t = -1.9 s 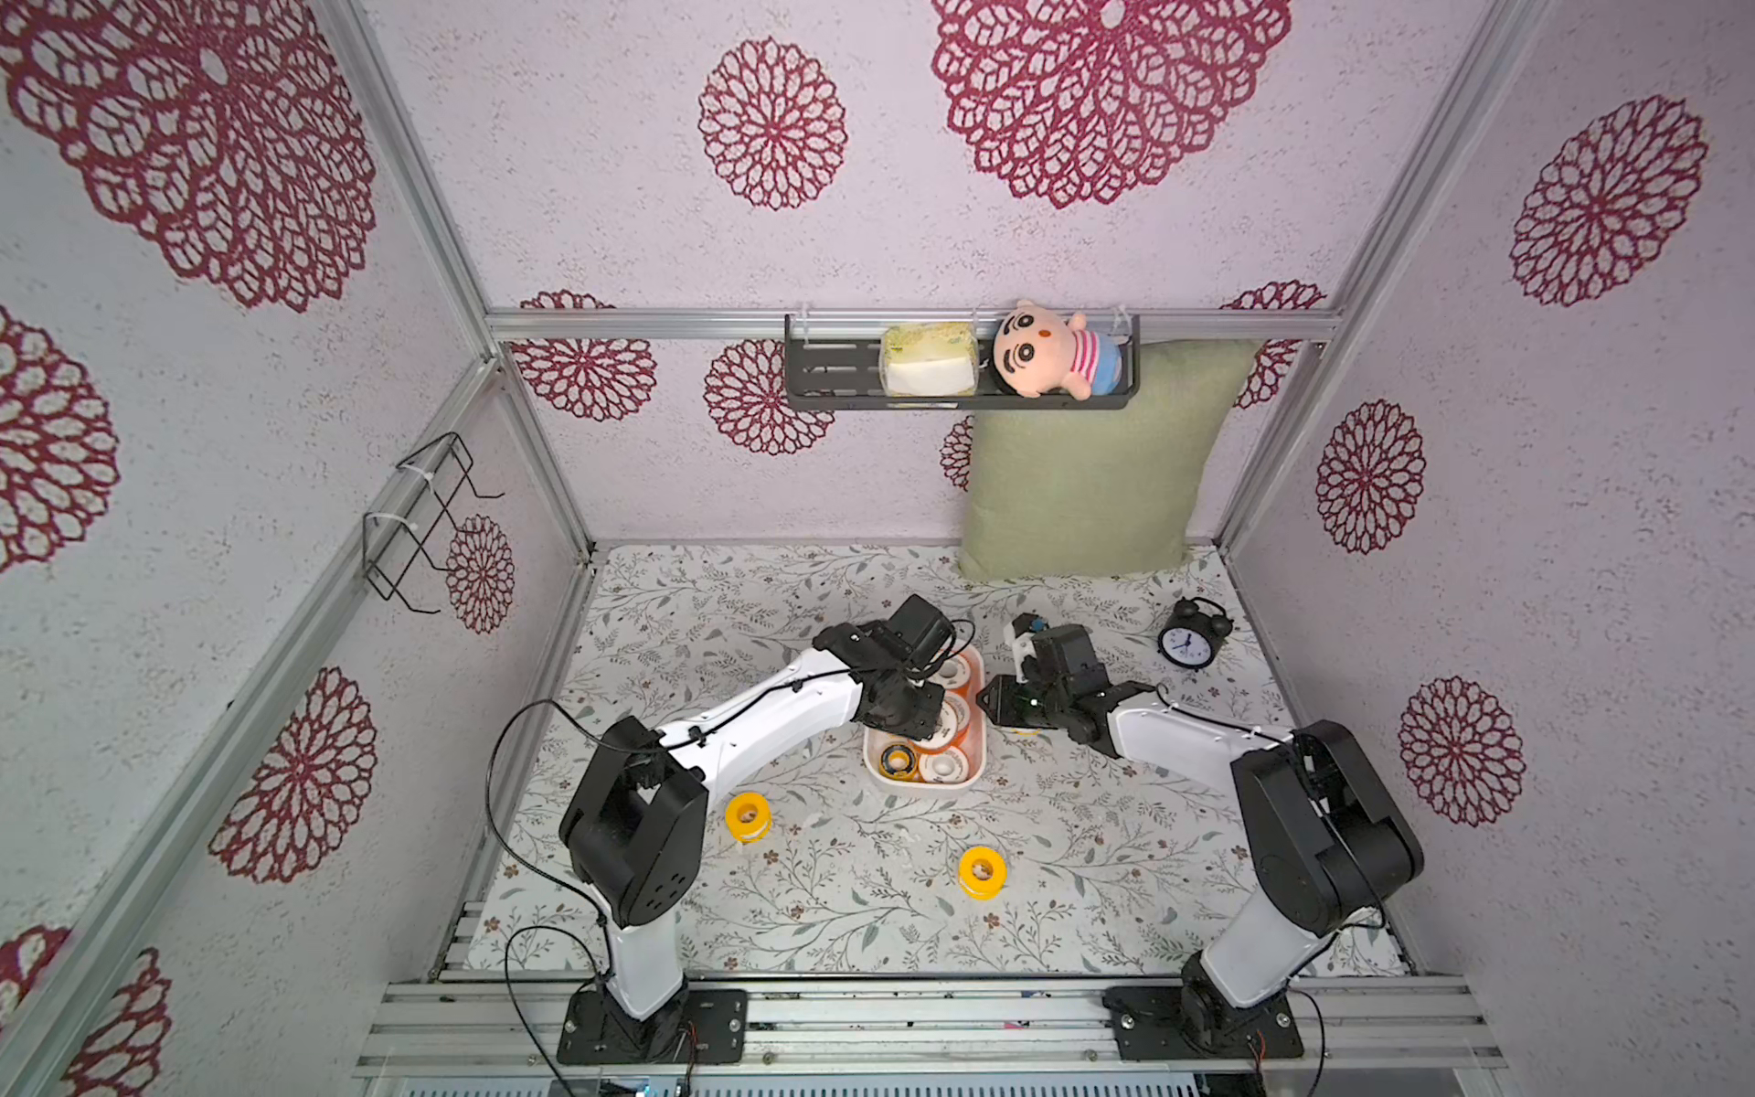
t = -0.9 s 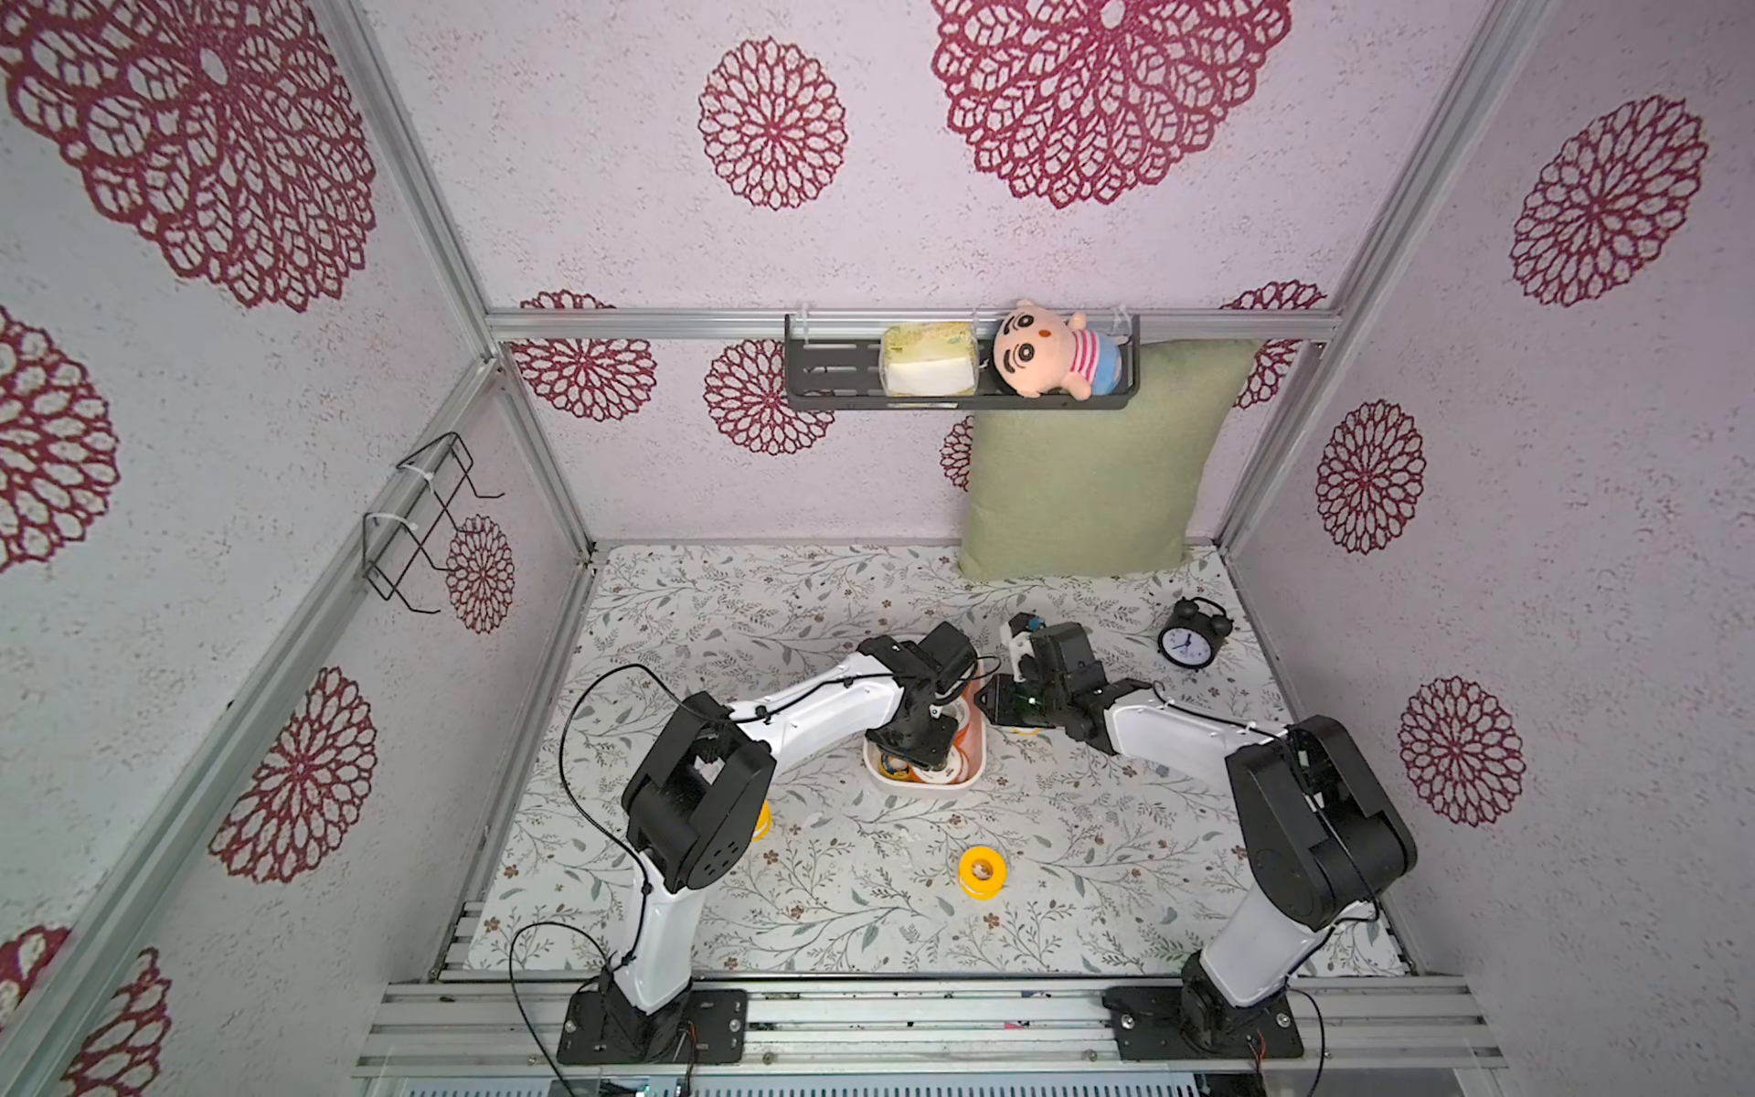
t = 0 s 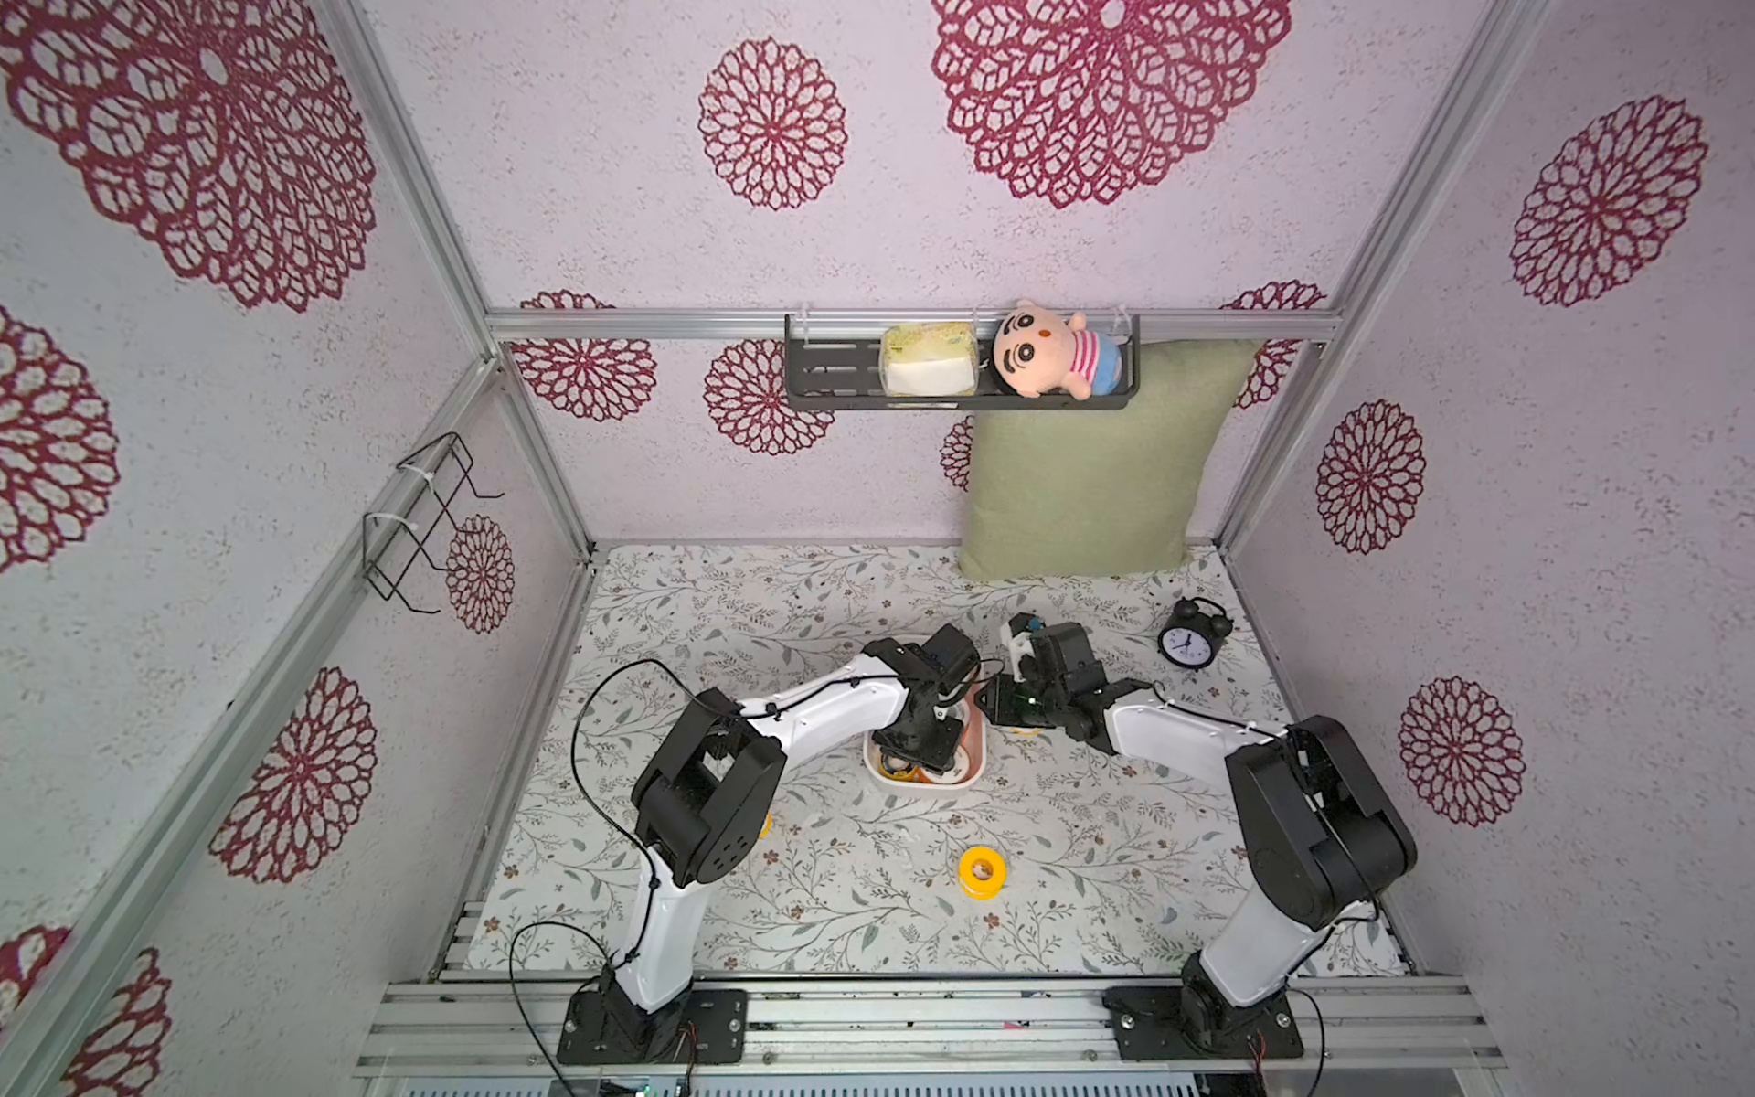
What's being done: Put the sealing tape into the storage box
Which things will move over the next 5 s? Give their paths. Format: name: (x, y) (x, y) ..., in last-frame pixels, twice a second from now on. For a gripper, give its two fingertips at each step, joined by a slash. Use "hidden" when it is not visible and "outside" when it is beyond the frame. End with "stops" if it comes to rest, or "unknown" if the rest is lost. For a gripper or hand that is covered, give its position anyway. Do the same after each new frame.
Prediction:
robot's left gripper: (916, 756)/(945, 767) (916, 753)/(951, 766) (919, 751)/(955, 763) (871, 716)/(912, 726) (786, 713)/(828, 710) (780, 714)/(822, 709) (782, 715)/(824, 710) (785, 718)/(827, 714) (787, 719)/(829, 714) (809, 736)/(838, 729) (846, 736)/(872, 728)
robot's right gripper: (976, 699)/(986, 700) (980, 689)/(995, 690) (990, 683)/(1005, 685) (1020, 683)/(1040, 685) (1024, 701)/(1061, 703) (1010, 701)/(1063, 701) (1000, 705)/(1052, 703) (1001, 709)/(1049, 707) (1006, 711)/(1045, 710) (1009, 704)/(1047, 704) (1006, 690)/(1044, 690)

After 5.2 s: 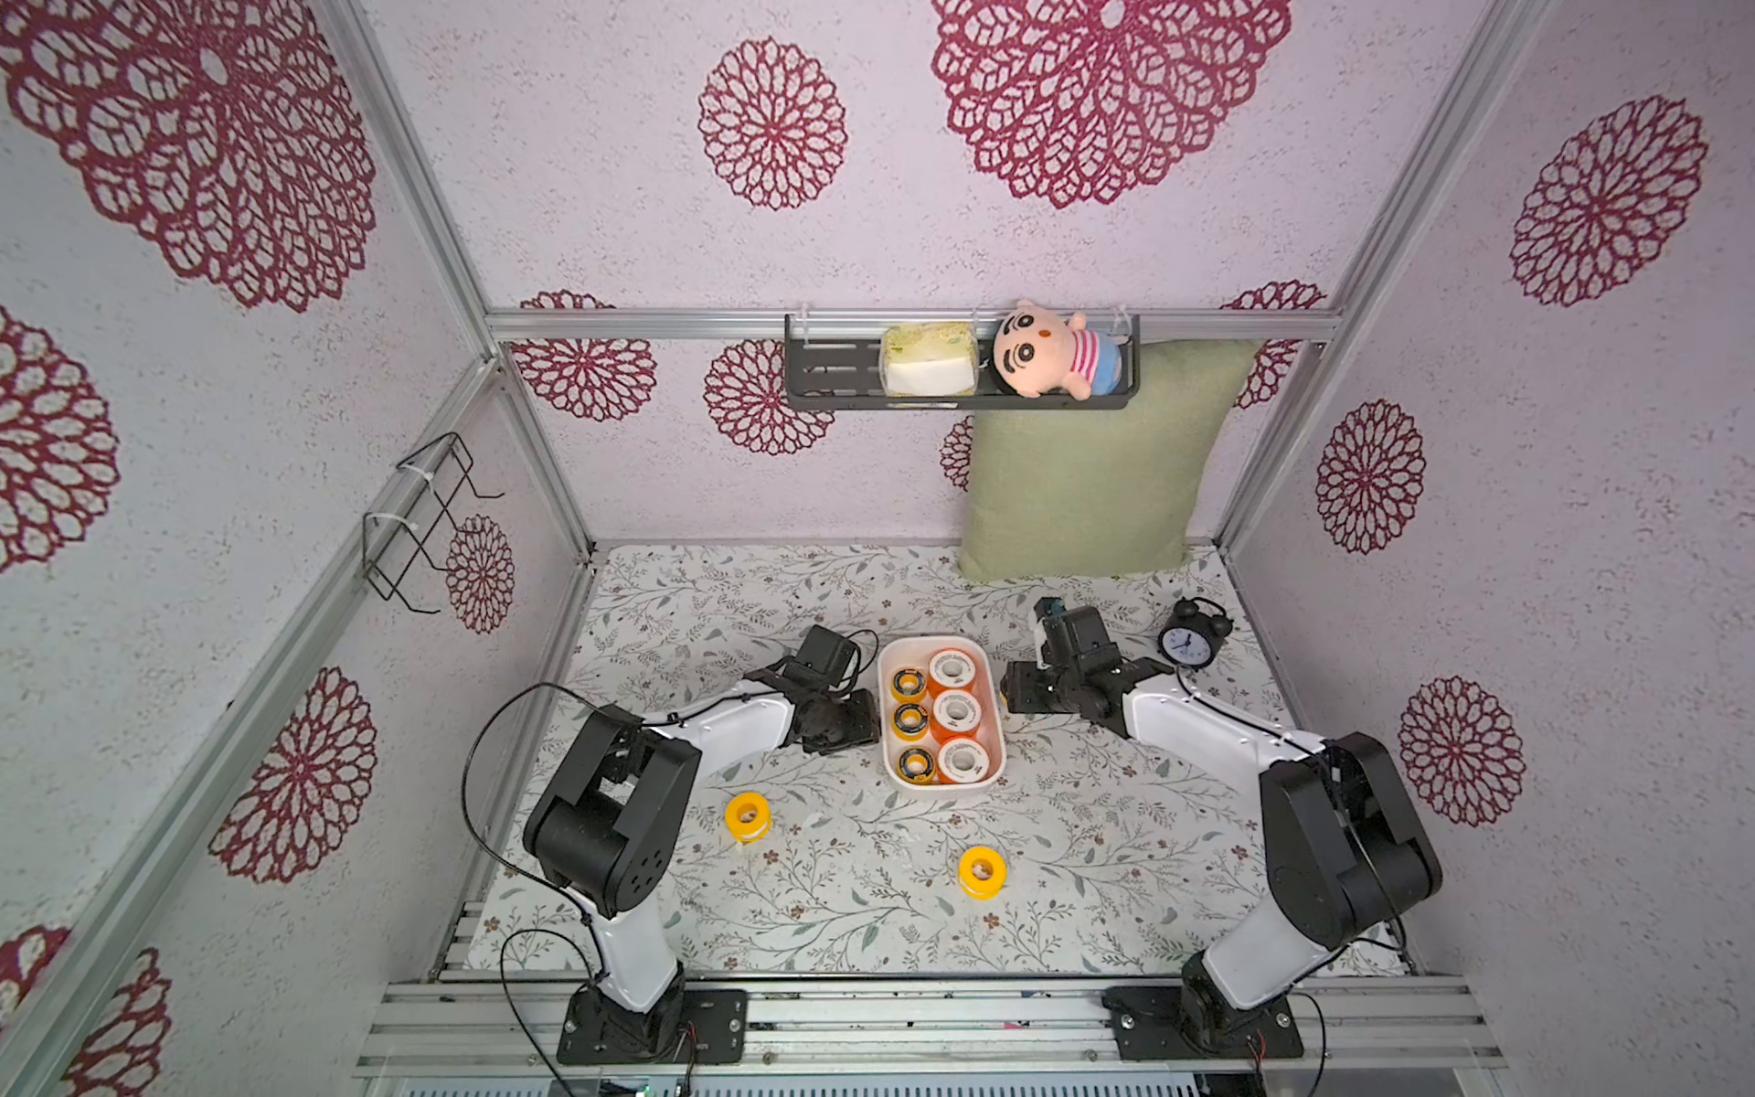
yellow tape roll: hidden (1004, 666) (938, 650) hidden hidden hidden hidden (905, 675) stops
robot's left gripper: (858, 737)/(884, 731) (845, 730)/(873, 724) (797, 718)/(829, 712) (768, 722)/(801, 715) (766, 723)/(800, 716) (767, 725)/(800, 717) (769, 727)/(802, 719) (763, 728)/(799, 719) (727, 773)/(776, 757) (717, 799)/(775, 778) (713, 823)/(775, 799)
robot's right gripper: (1004, 686)/(1042, 686) (984, 666)/(1020, 665) (918, 647)/(953, 642) (888, 652)/(922, 643) (890, 661)/(925, 650) (893, 669)/(928, 657) (888, 666)/(927, 652) (890, 669)/(931, 655) (945, 646)/(988, 641) (984, 663)/(1026, 664) (981, 662)/(1023, 663)

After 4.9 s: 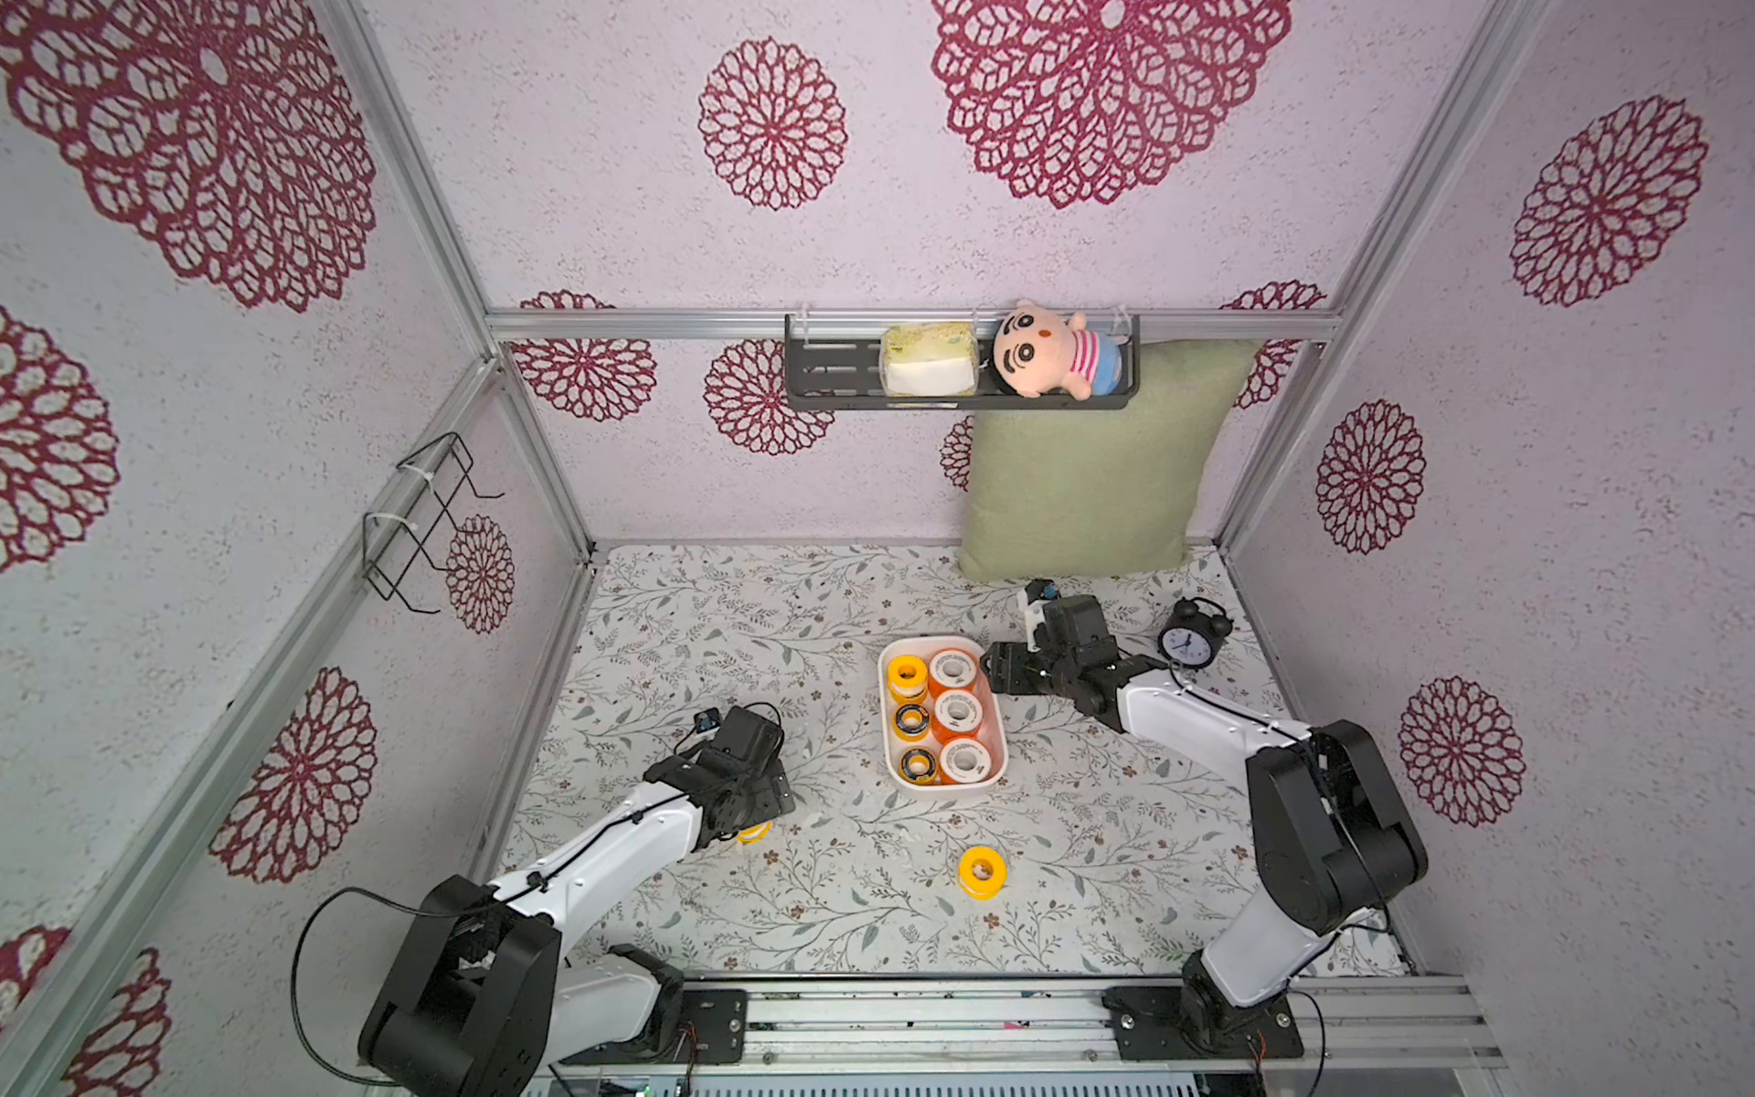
yellow tape roll: (746, 815) (747, 815) (749, 814) (756, 799) (799, 727) (864, 691) (894, 694) (897, 702) stops
robot's left gripper: (713, 817)/(776, 793) (719, 822)/(773, 802) (728, 814)/(769, 799) (729, 794)/(771, 779) (778, 715)/(821, 704) (845, 681)/(888, 678) (874, 682)/(916, 684) (880, 689)/(921, 693) stops
robot's right gripper: (982, 661)/(1025, 662) (981, 662)/(1023, 663) (981, 662)/(1023, 663) (980, 678)/(1022, 679) (984, 709)/(1010, 709) (970, 715)/(992, 716) stops

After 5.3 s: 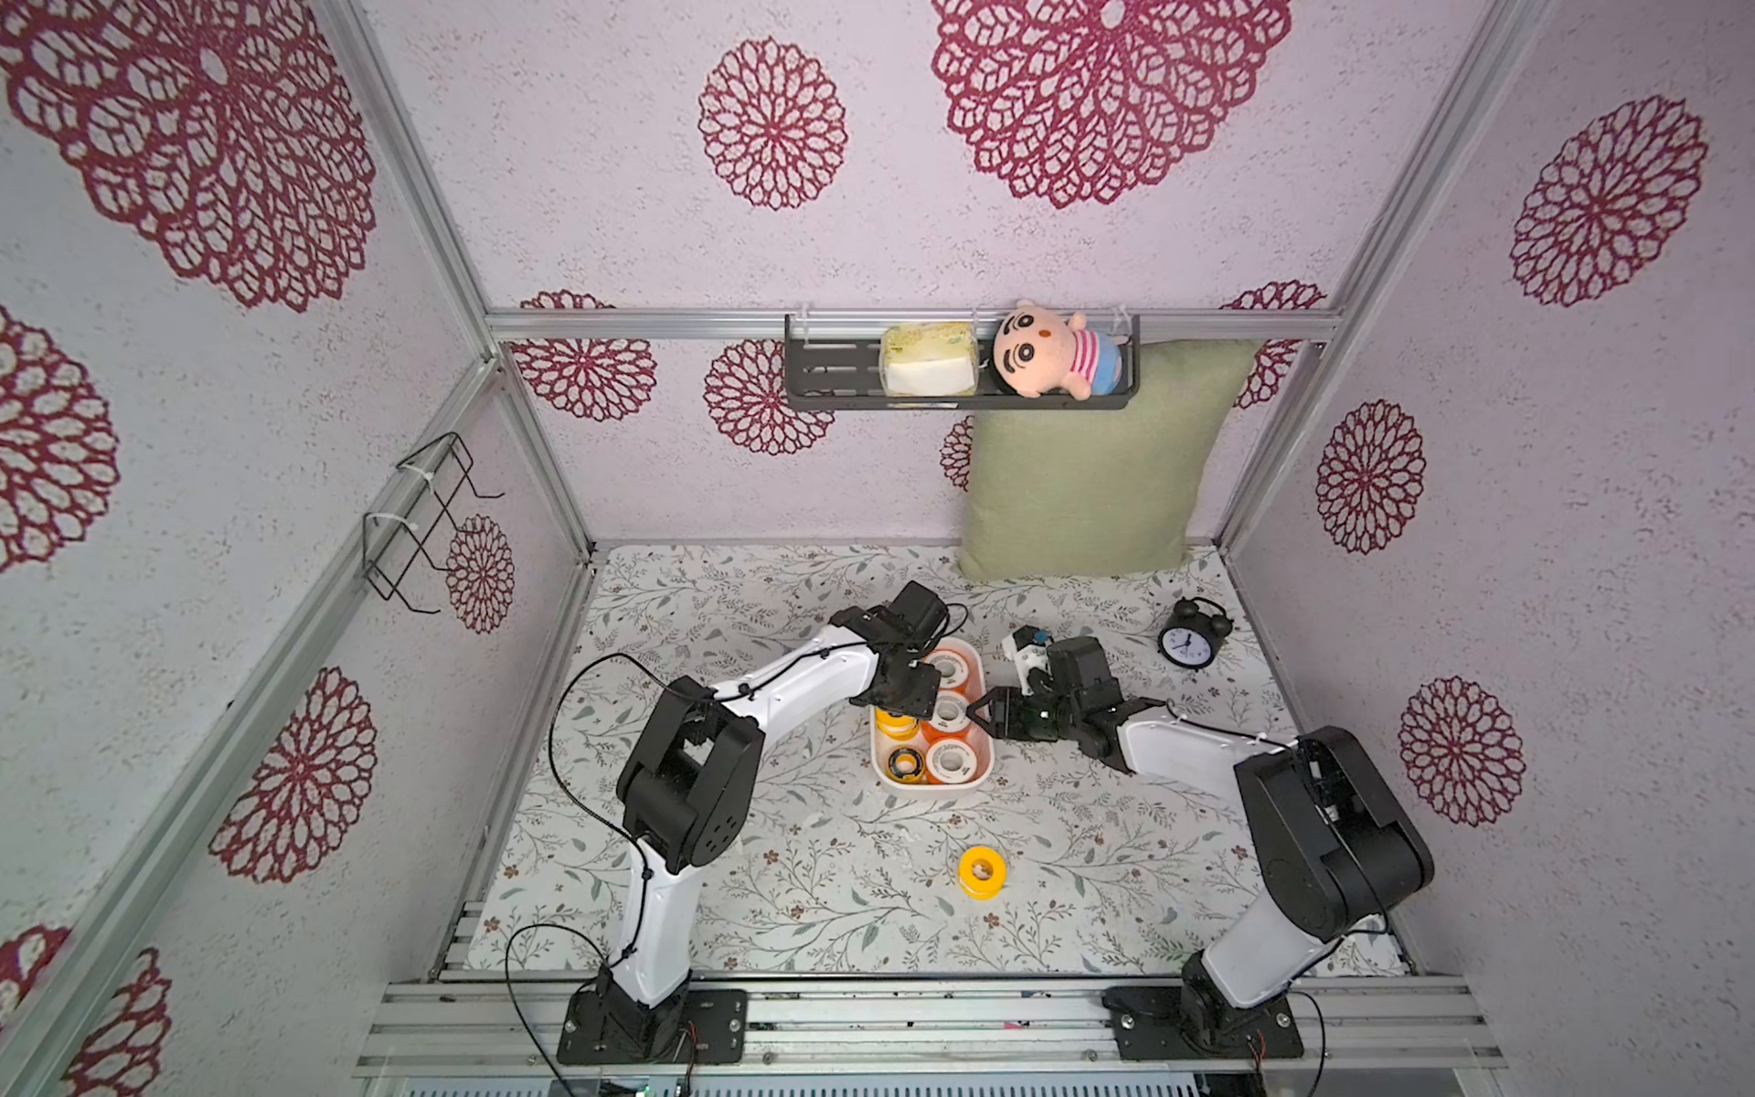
yellow tape roll: (982, 872) (982, 872) (982, 872) (982, 872) hidden hidden (982, 872) (982, 872) (980, 850) (966, 788) (938, 737)
robot's left gripper: (880, 696)/(925, 705) (871, 688)/(917, 696) (807, 687)/(861, 689) (753, 719)/(808, 709) (753, 731)/(808, 718) (754, 738)/(808, 725) stops
robot's right gripper: (967, 712)/(985, 714) (971, 713)/(994, 715) (989, 728)/(1023, 724) (973, 797)/(1016, 781) (953, 855)/(998, 830) (953, 880)/(1000, 852) (958, 885)/(1002, 859) (962, 885)/(999, 863) (959, 870)/(996, 850) (952, 796)/(988, 783) (917, 734)/(953, 722)

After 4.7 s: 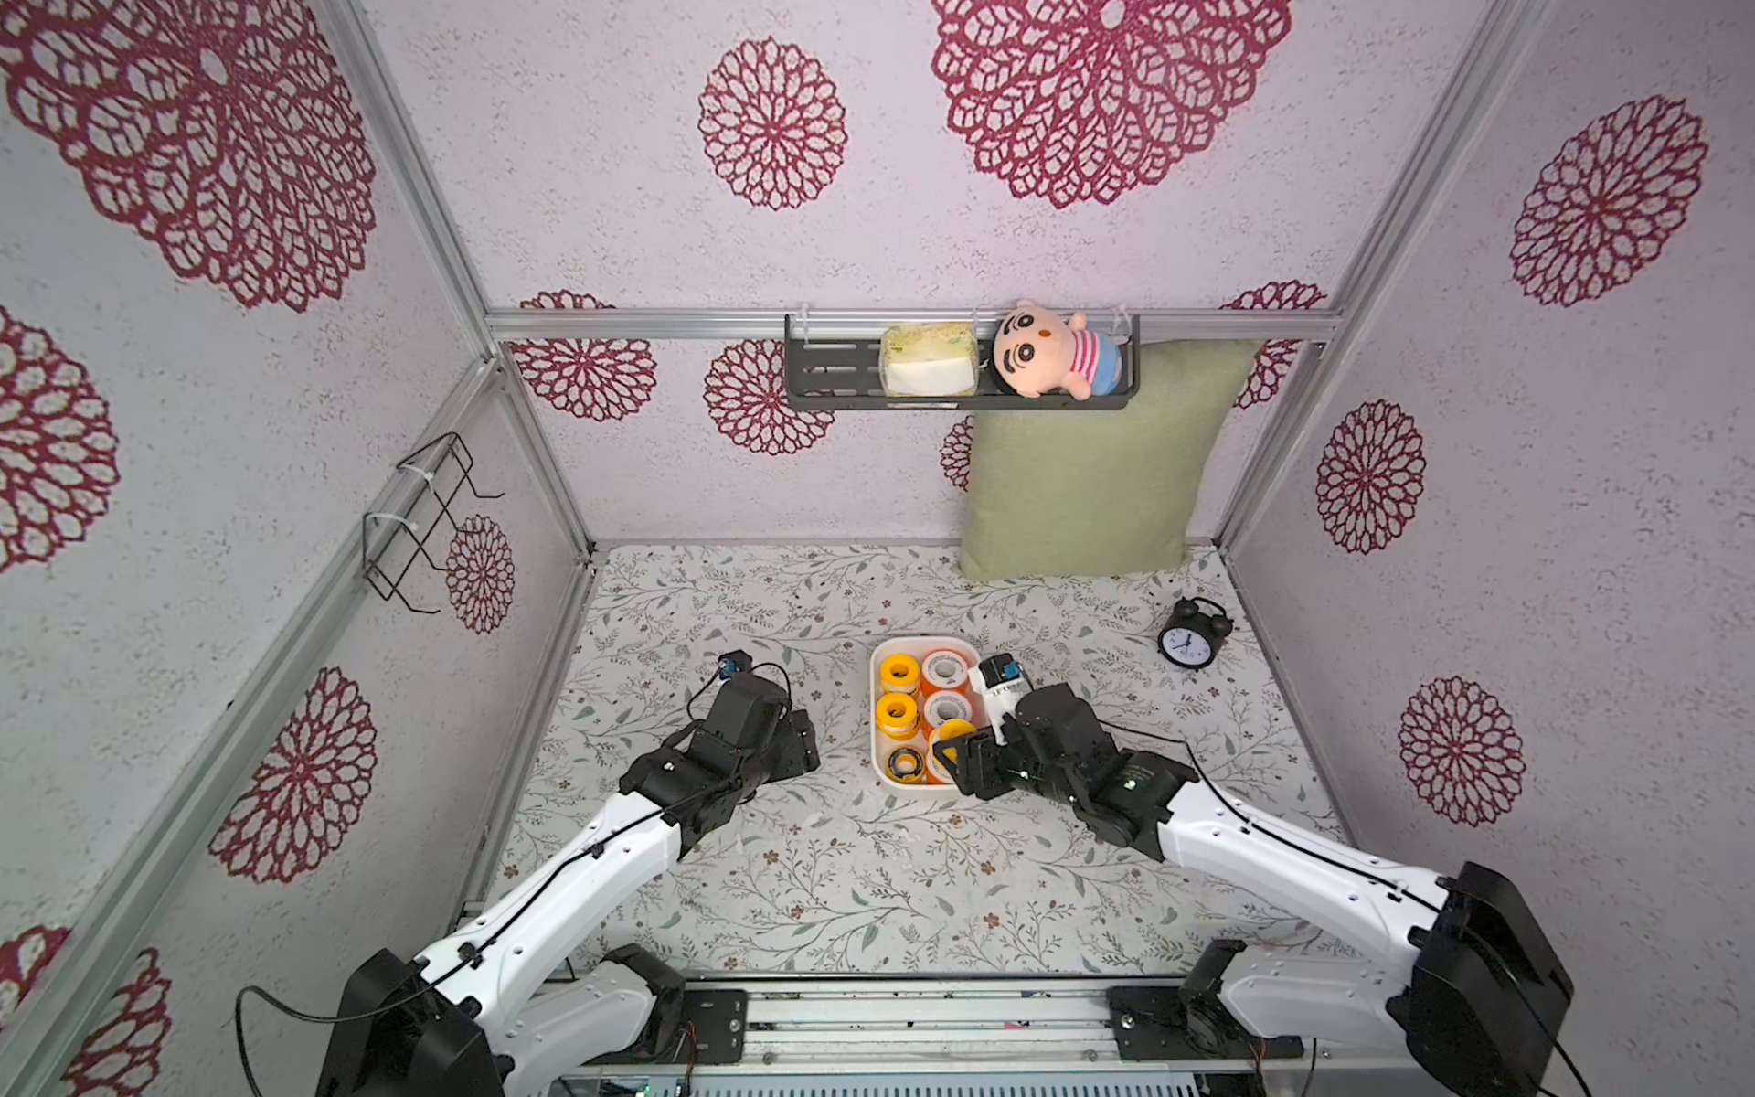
yellow tape roll: (954, 743) (924, 732) (911, 738) (902, 746) (902, 749) hidden hidden (902, 757) stops
robot's left gripper: (758, 744)/(811, 730) (759, 748)/(813, 735) (759, 748)/(813, 735) (759, 748)/(813, 735) (758, 748)/(812, 735) (758, 748)/(812, 735) (758, 748)/(812, 735) (736, 737)/(792, 724) (666, 699)/(739, 680) (604, 687)/(678, 661) (592, 695)/(663, 674)
robot's right gripper: (935, 750)/(971, 738) (905, 733)/(940, 720) (892, 741)/(927, 726) (882, 749)/(917, 733) (882, 752)/(918, 734) (880, 760)/(918, 740) (880, 758)/(920, 736) (911, 714)/(958, 696) (1015, 680)/(1079, 679) (1104, 675)/(1180, 692) (1146, 692)/(1222, 714)

